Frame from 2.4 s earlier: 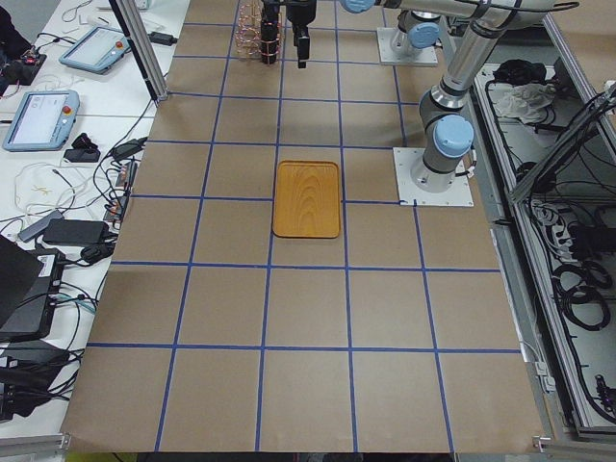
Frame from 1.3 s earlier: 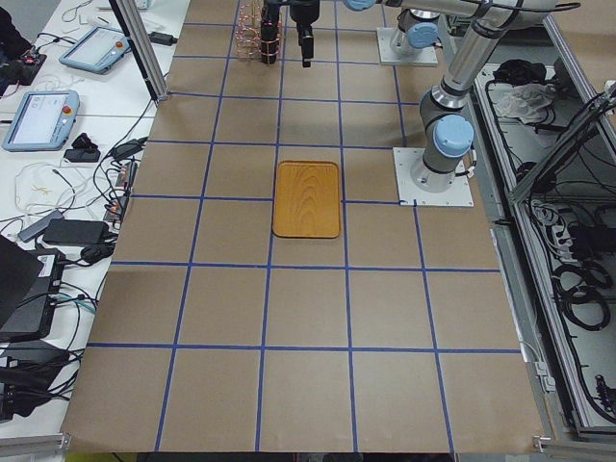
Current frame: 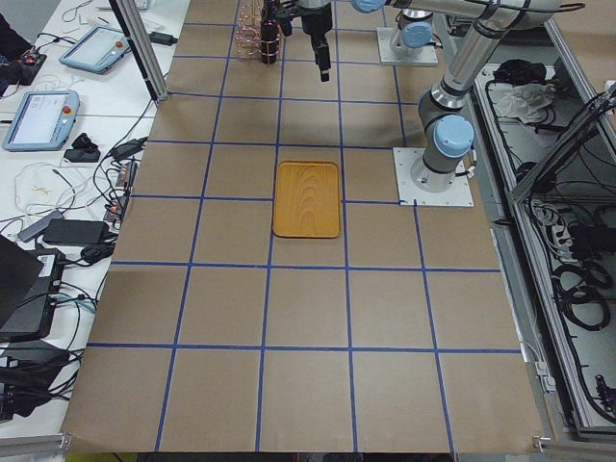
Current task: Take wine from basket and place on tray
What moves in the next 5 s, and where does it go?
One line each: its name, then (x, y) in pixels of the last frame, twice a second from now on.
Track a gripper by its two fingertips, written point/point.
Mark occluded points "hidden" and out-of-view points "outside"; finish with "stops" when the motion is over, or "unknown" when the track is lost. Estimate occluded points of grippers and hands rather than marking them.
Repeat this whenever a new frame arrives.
dark wine bottle: (270, 30) (270, 30) (270, 28) (270, 25) (270, 18) (270, 10) (270, 7) (271, 5) (274, 9) (282, 44) (287, 68)
robot's right gripper: outside outside outside outside (270, 1)/outside outside outside outside outside (296, 16)/(296, 11) (289, 44)/(289, 38)

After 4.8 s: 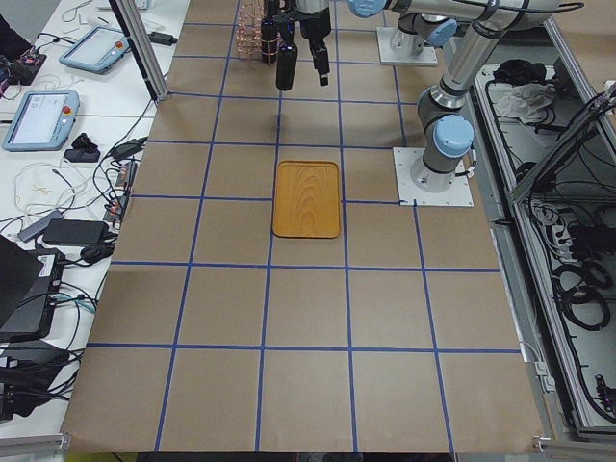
dark wine bottle: (287, 64) (286, 73) (286, 80) (286, 86) stops
robot's left gripper: (325, 86)/(319, 71) (325, 84)/(319, 68) (326, 81)/(320, 64) (326, 78)/(320, 61) (316, 76)/(311, 56) (298, 70)/(293, 51) (280, 61)/(274, 43) (280, 61)/(276, 44) (284, 64)/(281, 47) (287, 65)/(286, 52) (290, 61)/(289, 55)
robot's right gripper: (291, 37)/(291, 31) (288, 52)/(288, 46) (290, 64)/(291, 58) (290, 65)/(291, 57) (285, 38)/(285, 23) outside outside stops

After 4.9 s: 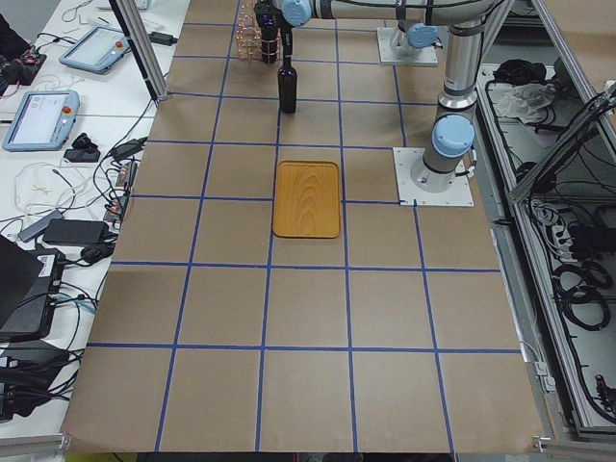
dark wine bottle: (287, 86) (299, 93) (310, 101) (318, 117) (325, 134) (333, 151) (327, 161) (320, 169) (313, 178) stops
robot's left gripper: (289, 61)/(288, 55) (299, 61)/(299, 55) (312, 77)/(312, 70) (327, 108)/(328, 100) (333, 124)/(333, 116) (334, 130)/(334, 122) (326, 143)/(326, 134) (319, 153)/(320, 145) (313, 158)/(314, 149) (313, 158)/(313, 134) (309, 105)/(303, 83)

